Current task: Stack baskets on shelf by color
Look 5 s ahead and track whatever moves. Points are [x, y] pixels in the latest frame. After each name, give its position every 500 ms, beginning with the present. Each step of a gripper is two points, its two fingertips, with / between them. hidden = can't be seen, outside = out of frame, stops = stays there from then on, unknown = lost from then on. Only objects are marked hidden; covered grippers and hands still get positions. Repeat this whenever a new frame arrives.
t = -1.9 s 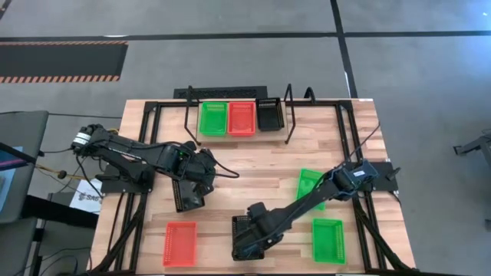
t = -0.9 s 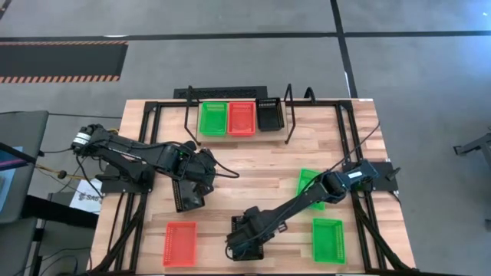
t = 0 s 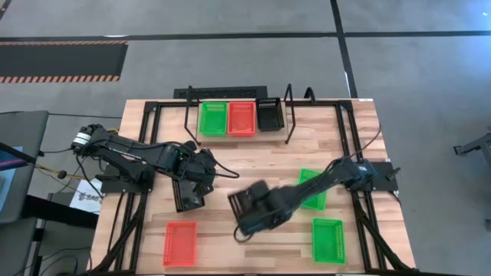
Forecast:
black plastic basket: [248, 209] [255, 151] [260, 101] [259, 85] [254, 93] [253, 96] [246, 98] [247, 96] [277, 78] [304, 75] [295, 87]
robot's right gripper: [261, 203]/[261, 203] [262, 148]/[262, 148] [280, 94]/[280, 94] [271, 82]/[271, 82] [261, 91]/[261, 91] [253, 92]/[253, 91] [252, 93]/[252, 93] [260, 96]/[260, 96] [289, 73]/[289, 73] [322, 72]/[322, 72] [313, 105]/[313, 105]

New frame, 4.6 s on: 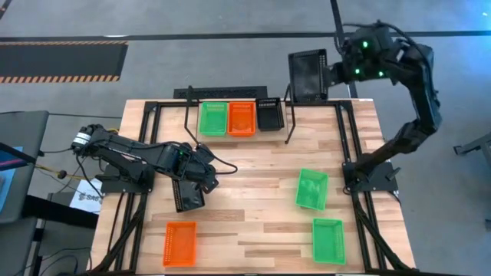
black plastic basket: [308, 76] [292, 90] [275, 104] [265, 110] [266, 106] [271, 107] [271, 109] [269, 112] [267, 115] stops
robot's right gripper: [321, 76]/[321, 76] [308, 108]/[308, 108] [288, 119]/[288, 119] [270, 106]/[270, 106] [275, 100]/[275, 100] [282, 106]/[282, 106] [281, 103]/[281, 103] [272, 108]/[272, 108] [275, 109]/[275, 109] [274, 110]/[276, 110] [268, 97]/[273, 96]

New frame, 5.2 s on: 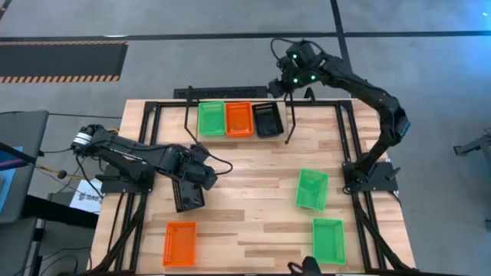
black plastic basket: [188, 191] [188, 191] [188, 191] [188, 191] [188, 191] [188, 191] [188, 191] [188, 191] [190, 190] [214, 177] [227, 175]
robot's left gripper: [200, 163]/[205, 168] [170, 193]/[177, 195] [173, 195]/[180, 194] [173, 200]/[179, 199] [174, 197]/[180, 196] [172, 193]/[179, 193] [169, 192]/[176, 192] [173, 192]/[179, 192] [181, 193]/[184, 193] [209, 180]/[209, 180] [218, 166]/[218, 166]
robot's right gripper: [264, 91]/[268, 89] [259, 100]/[261, 96] [257, 106]/[258, 101] [257, 106]/[258, 101] [257, 106]/[259, 101] [267, 116]/[270, 111] [256, 139]/[259, 133] [250, 147]/[252, 142] [255, 137]/[257, 131] [260, 135]/[261, 128] [259, 135]/[261, 128]

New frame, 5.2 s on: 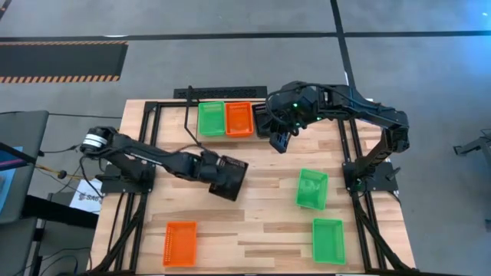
black plastic basket: [229, 178] [238, 184] [241, 186] [241, 186] [241, 186] [241, 186] [241, 186] [240, 187] stops
robot's left gripper: [220, 174]/[220, 174] [228, 178]/[228, 178] [226, 179]/[231, 181] [206, 166]/[211, 169] [168, 152]/[173, 156] [156, 148]/[161, 153] stops
robot's right gripper: [259, 135]/[261, 128] [260, 135]/[261, 128] [262, 138]/[263, 131] [281, 153]/[283, 147] [274, 172]/[280, 167] [246, 201]/[253, 199] [248, 193]/[260, 195] [246, 189]/[255, 189] [253, 186]/[254, 186] [247, 189]/[254, 188] [245, 184]/[255, 183]

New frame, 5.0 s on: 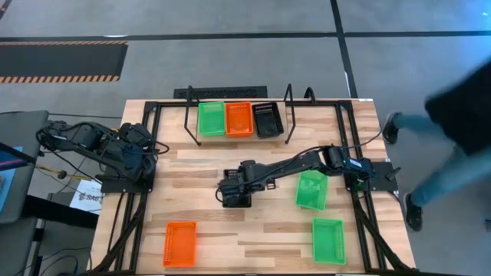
black plastic basket: [237, 188] [237, 188] [243, 171] [248, 155] [258, 136] [270, 115] [281, 95] [276, 99] [267, 110] [262, 112] [264, 116]
robot's right gripper: [245, 184]/[255, 183] [244, 184]/[254, 183] [249, 188]/[250, 188] [261, 156]/[261, 156] [275, 100]/[275, 100] [261, 103]/[261, 103] [284, 91]/[284, 91] [285, 106]/[285, 106] [272, 106]/[272, 106] [268, 106]/[268, 106] [275, 109]/[275, 109]

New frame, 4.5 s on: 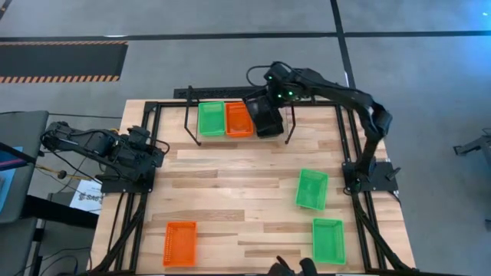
black plastic basket: [262, 112] [264, 116] [267, 120] stops
robot's right gripper: [268, 106]/[268, 106] [275, 109]/[275, 109] [276, 116]/[276, 116] [274, 116]/[276, 116] [269, 111]/[275, 109] [263, 106]/[271, 104] [268, 139]/[269, 138] [264, 148]/[264, 148] [257, 144]/[257, 144] [256, 148]/[256, 148] [260, 153]/[260, 153]

